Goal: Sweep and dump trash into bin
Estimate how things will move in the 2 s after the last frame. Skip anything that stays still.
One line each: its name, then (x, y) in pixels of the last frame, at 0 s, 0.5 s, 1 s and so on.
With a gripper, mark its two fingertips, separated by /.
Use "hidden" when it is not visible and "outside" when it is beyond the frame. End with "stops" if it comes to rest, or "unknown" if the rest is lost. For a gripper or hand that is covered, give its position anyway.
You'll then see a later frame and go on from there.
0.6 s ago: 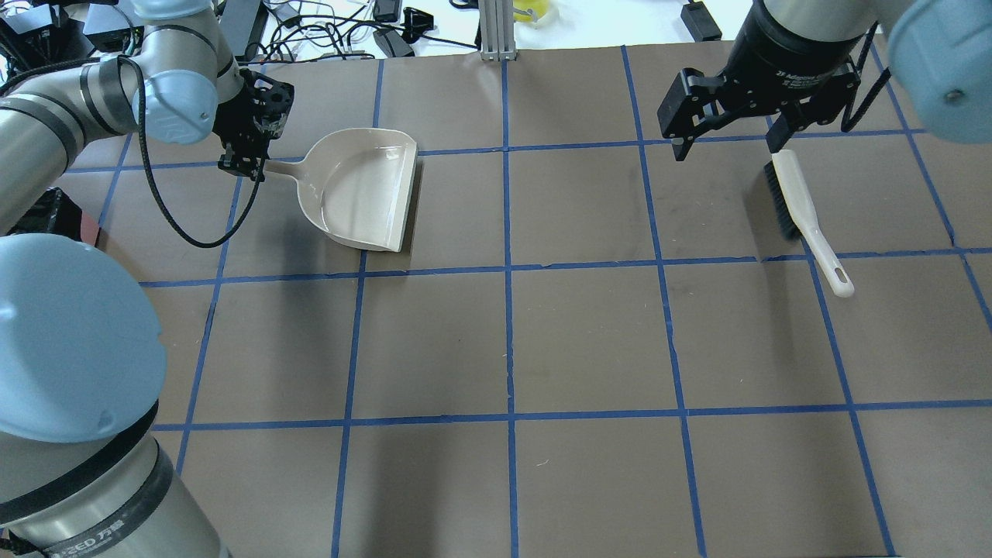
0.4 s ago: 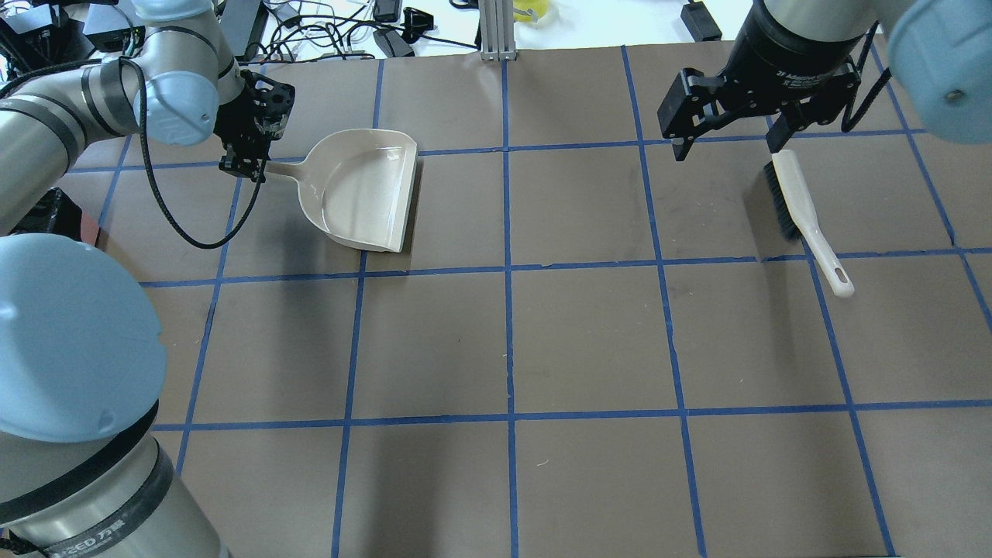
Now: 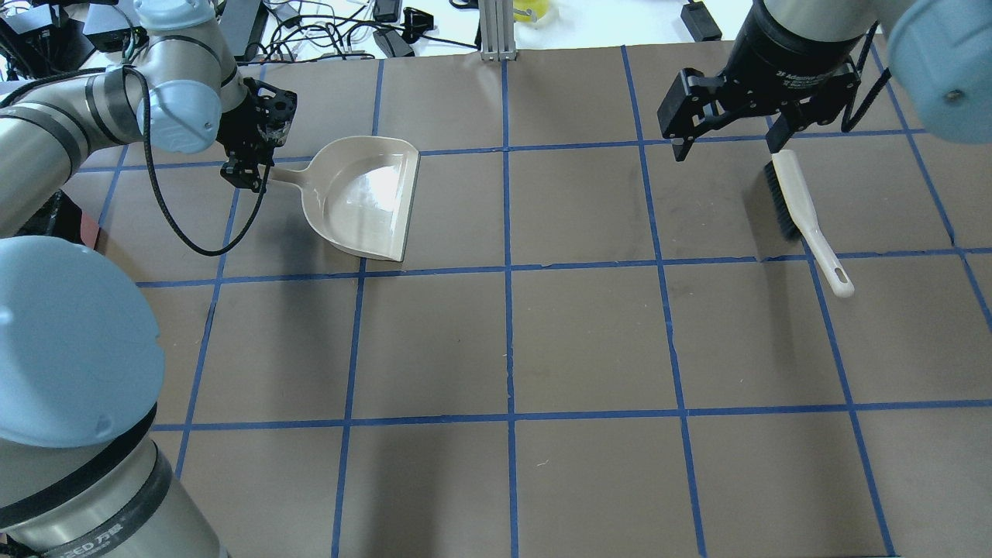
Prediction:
robot's left gripper: (269, 172)/(262, 194) (264, 155)/(256, 188) (309, 139)/(313, 175) (317, 144)/(338, 181) (278, 158)/(336, 185)

